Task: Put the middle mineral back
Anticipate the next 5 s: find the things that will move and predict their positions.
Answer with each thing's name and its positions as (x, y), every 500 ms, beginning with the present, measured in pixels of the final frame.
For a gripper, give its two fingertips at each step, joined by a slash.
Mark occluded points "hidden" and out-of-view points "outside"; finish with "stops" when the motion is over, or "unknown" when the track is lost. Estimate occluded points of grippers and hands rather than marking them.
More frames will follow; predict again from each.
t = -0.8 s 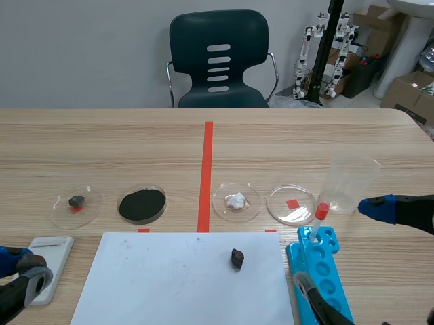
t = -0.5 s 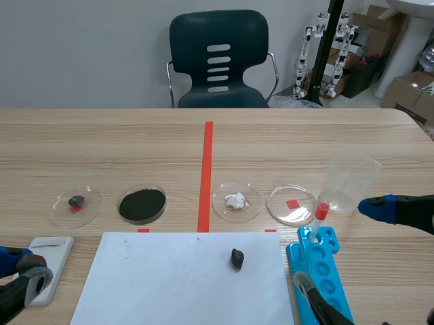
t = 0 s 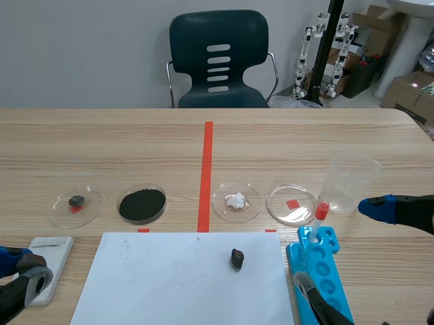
brown mineral rock: (31, 264) (74, 270) (118, 276) hidden hidden hidden hidden hidden (176, 261) (176, 261) hidden
robot's left gripper: (28, 260)/(39, 269) (36, 261)/(47, 270) (113, 283)/(122, 292) (144, 253)/(155, 257) (162, 247)/(173, 250) (166, 249)/(178, 251) (170, 256)/(182, 257) (164, 256)/(189, 259) (152, 253)/(201, 260) (141, 236)/(197, 242) (126, 236)/(182, 243)

